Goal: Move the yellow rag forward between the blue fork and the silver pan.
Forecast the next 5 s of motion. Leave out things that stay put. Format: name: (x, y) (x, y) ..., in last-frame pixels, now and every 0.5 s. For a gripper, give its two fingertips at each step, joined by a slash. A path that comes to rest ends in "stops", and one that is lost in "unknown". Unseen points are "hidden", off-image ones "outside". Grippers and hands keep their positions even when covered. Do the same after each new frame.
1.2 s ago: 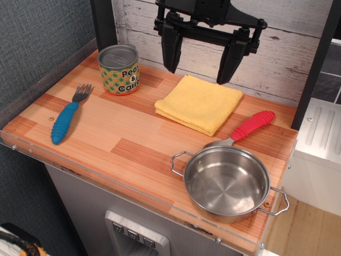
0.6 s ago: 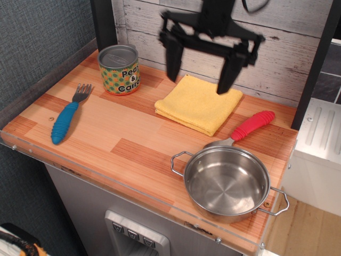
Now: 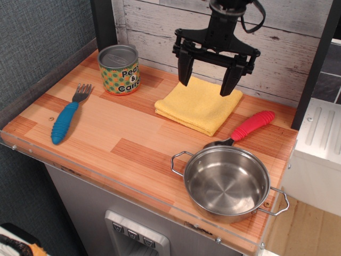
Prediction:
folded yellow rag: (199, 104) (199, 104) (199, 104) (198, 105) (191, 113) (167, 128) (144, 138) (129, 144) (118, 149) (115, 151) (115, 151)
black robot gripper: (185, 85)/(223, 96) (187, 91)/(217, 100) (195, 97)/(207, 101) (199, 103)/(204, 104) (191, 113)/(196, 114) (169, 127)/(173, 128) (146, 137)/(151, 138) (130, 144)/(135, 145) (118, 148)/(124, 150) (106, 137)/(120, 142) (93, 119)/(123, 129)

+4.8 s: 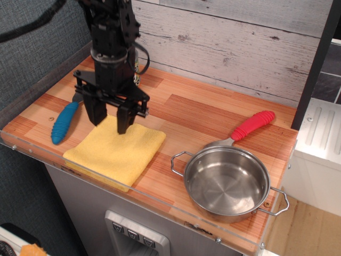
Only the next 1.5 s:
black robot gripper: (97, 125)/(121, 133) (91, 104)/(127, 116) (96, 67)/(136, 78) (93, 38)/(135, 50)

